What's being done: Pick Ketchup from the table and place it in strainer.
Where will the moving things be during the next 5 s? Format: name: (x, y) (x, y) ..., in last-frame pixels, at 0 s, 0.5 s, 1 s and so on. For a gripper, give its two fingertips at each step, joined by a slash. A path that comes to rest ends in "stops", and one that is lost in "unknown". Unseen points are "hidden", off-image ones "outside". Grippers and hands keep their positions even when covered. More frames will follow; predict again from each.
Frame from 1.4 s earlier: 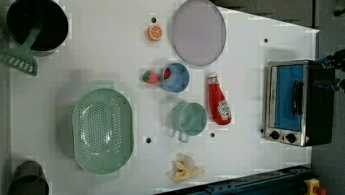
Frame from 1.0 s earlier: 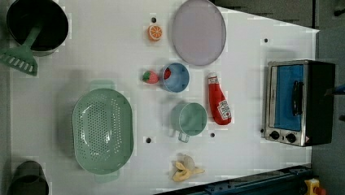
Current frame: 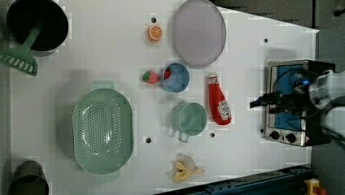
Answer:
red ketchup bottle: (218, 101) (218, 101) (218, 101) (218, 102) (228, 97) (274, 87) (251, 90) (158, 120) (100, 134) stops
black two-finger gripper: (250, 105)/(269, 112) (236, 101)/(256, 105) (218, 103)/(237, 104) (209, 110)/(223, 109) (218, 106)/(232, 106) (261, 98)/(275, 100) (234, 101)/(250, 106) (142, 134)/(158, 135) (103, 147)/(122, 145) (176, 120)/(202, 129) (266, 86)/(287, 109)

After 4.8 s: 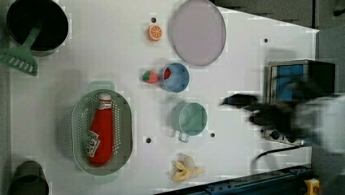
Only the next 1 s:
black two-finger gripper: (220, 104)/(249, 119) (287, 89)/(303, 114) (318, 95)/(329, 121)

